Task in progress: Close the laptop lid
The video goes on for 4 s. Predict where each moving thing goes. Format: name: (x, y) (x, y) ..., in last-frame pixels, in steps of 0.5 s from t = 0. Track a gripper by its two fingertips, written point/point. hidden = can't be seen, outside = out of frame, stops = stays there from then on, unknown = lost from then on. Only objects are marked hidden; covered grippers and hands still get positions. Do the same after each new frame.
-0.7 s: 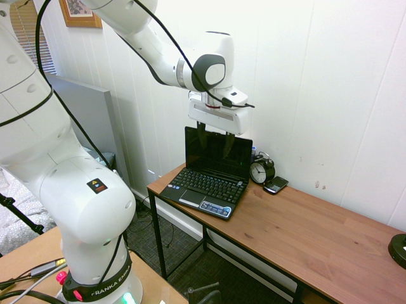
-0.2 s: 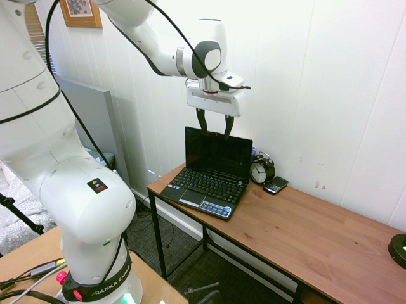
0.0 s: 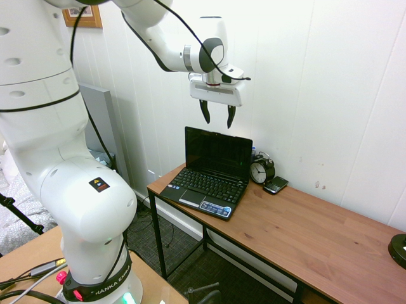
black laptop: (209, 173) (209, 173) (209, 173) (209, 173) (209, 174) (207, 180) (205, 188) (204, 191) (204, 191)
gripper: (228, 129)/(209, 124) (235, 125)/(217, 121) (231, 130)/(219, 127) (227, 132)/(222, 131) (220, 141)/(220, 141) (213, 153)/(213, 153) (208, 167)/(208, 167) (203, 176)/(203, 176) (201, 184)/(201, 184)

